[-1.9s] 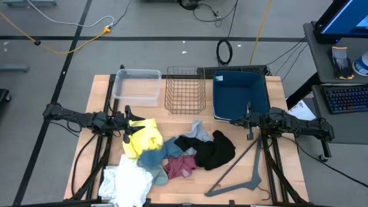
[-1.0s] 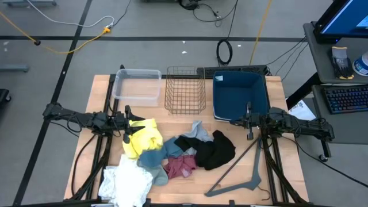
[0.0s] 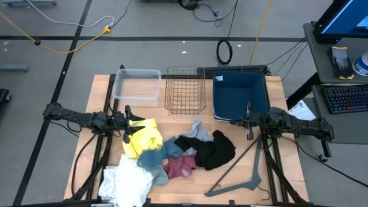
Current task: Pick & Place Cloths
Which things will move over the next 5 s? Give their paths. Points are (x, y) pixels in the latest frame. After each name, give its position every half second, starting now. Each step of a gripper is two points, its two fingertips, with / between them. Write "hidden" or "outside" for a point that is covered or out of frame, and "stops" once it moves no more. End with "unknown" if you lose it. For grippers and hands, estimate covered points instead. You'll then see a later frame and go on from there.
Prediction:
light blue-gray cloth: (196, 136) (196, 136) (196, 136) (196, 136) (196, 136) (196, 136) (196, 136) (196, 136) (196, 137) (194, 136) (187, 129)
robot's right gripper: (231, 121)/(231, 121) (231, 121)/(231, 121) (232, 120)/(232, 119) (232, 119)/(232, 119) (228, 125)/(228, 124) (206, 139)/(206, 138) (193, 140)/(192, 138) (195, 135)/(192, 126) (195, 132)/(193, 125) (194, 134)/(192, 130) (189, 130)/(189, 130)

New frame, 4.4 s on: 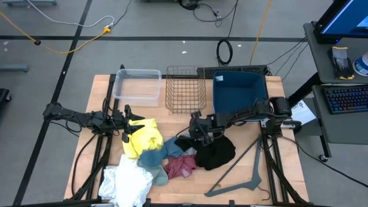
light blue-gray cloth: (195, 137) (189, 131) (182, 124) (185, 121) (185, 122) (185, 122) (186, 117) (187, 117) (184, 108) (182, 102) (182, 96)
robot's left gripper: (145, 119)/(145, 126) (145, 119)/(145, 126) (142, 117)/(141, 125) (142, 117)/(141, 125) (164, 123)/(163, 132) (179, 119)/(178, 135) (188, 107)/(191, 122) (189, 107)/(189, 108) (184, 97)/(185, 97) (183, 91)/(183, 91) (184, 87)/(184, 87)
robot's right gripper: (194, 133)/(193, 128) (191, 131)/(191, 131) (186, 122)/(186, 122) (186, 114)/(186, 114) (184, 114)/(184, 114) (184, 114)/(184, 114) (181, 122)/(181, 122) (182, 133)/(182, 132) (185, 142)/(185, 132) (194, 154)/(192, 143) (205, 157)/(202, 146)

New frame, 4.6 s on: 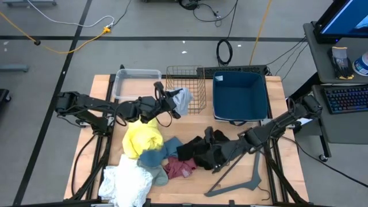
light blue-gray cloth: (182, 101) (182, 94) (182, 88) (182, 81) (187, 79) (188, 77) (188, 81) (186, 85) (185, 89) stops
robot's left gripper: (182, 90)/(183, 90) (185, 86)/(185, 86) (184, 76)/(184, 76) (182, 71)/(182, 72) (185, 71)/(186, 71) (187, 66)/(187, 67) (189, 76)/(189, 76) (187, 78)/(188, 79) (185, 81)/(185, 82) (187, 86)/(188, 87) (181, 83)/(186, 90)
robot's right gripper: (196, 156)/(194, 145) (207, 156)/(205, 145) (214, 162)/(211, 152) (215, 163)/(212, 152) stops

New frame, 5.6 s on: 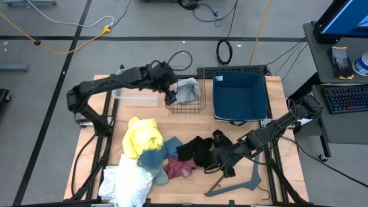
robot's left gripper: (172, 84)/(176, 94) (162, 97)/(164, 108) (160, 101)/(162, 112) (150, 109)/(152, 120) (147, 111)/(148, 123) stops
robot's right gripper: (213, 165)/(211, 155) (212, 166)/(210, 156) (211, 167)/(208, 157) (203, 174)/(199, 164) (197, 174)/(193, 164) (193, 176)/(189, 167) (192, 170)/(189, 164) (190, 169)/(189, 168) (189, 165)/(189, 165) (194, 161)/(194, 161) (194, 156)/(194, 156)

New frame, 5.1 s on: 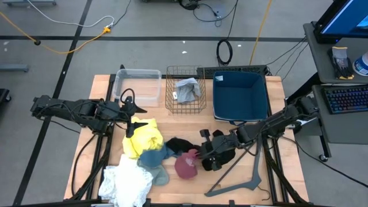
maroon cloth: (187, 164) (191, 164) (191, 164) (191, 165) (189, 165) (187, 161) (184, 143) (182, 124) (180, 96) (179, 86) (180, 83)
robot's left gripper: (147, 112)/(148, 123) (148, 112)/(148, 123) (148, 112)/(149, 123) (148, 111)/(149, 123) (148, 111)/(149, 123) (148, 111)/(149, 123) (148, 111)/(149, 123) (142, 111)/(142, 123) (138, 113)/(137, 124) stops
robot's right gripper: (196, 156)/(195, 155) (203, 158)/(202, 153) (206, 167)/(203, 160) (200, 169)/(196, 160) (194, 165)/(193, 161) (189, 160)/(188, 160) (191, 137)/(191, 137) (190, 117)/(190, 117) (189, 90)/(189, 90) (185, 80)/(185, 80) (186, 79)/(186, 79)

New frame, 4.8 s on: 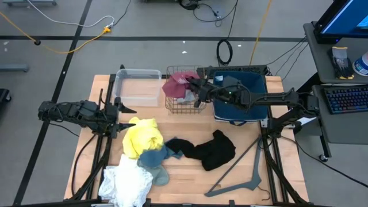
maroon cloth: (179, 85) (182, 82) (182, 87) (183, 93) (183, 98) (185, 103) (187, 104) stops
robot's right gripper: (185, 80)/(185, 80) (187, 76)/(187, 76) (186, 80)/(186, 80) (185, 88)/(185, 88) (184, 92)/(185, 90) (187, 100)/(188, 93) (189, 104)/(190, 93) (195, 137)/(193, 126) (208, 153)/(205, 142) (222, 157)/(221, 146) (226, 155)/(227, 145)

